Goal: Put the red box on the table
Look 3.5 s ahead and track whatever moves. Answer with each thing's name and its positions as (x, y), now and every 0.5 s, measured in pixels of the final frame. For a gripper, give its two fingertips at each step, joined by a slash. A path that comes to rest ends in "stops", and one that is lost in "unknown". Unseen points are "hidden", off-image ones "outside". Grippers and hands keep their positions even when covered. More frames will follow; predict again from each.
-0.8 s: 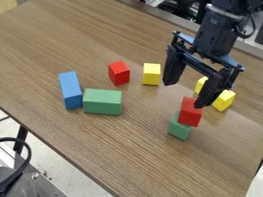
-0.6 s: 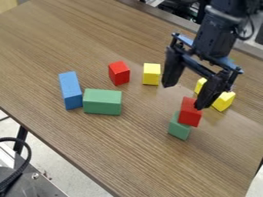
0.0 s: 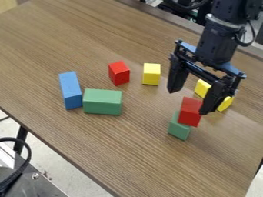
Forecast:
red cube: (191, 112) (189, 111) (183, 108) (180, 105) (180, 108) (180, 142) (179, 167) (180, 168)
black robot gripper: (173, 91)/(203, 114) (167, 103)/(202, 119) (165, 112)/(195, 120) (165, 110)/(192, 119) (164, 107)/(189, 124) (164, 137)/(185, 157) (166, 157)/(185, 181) (166, 149)/(196, 179)

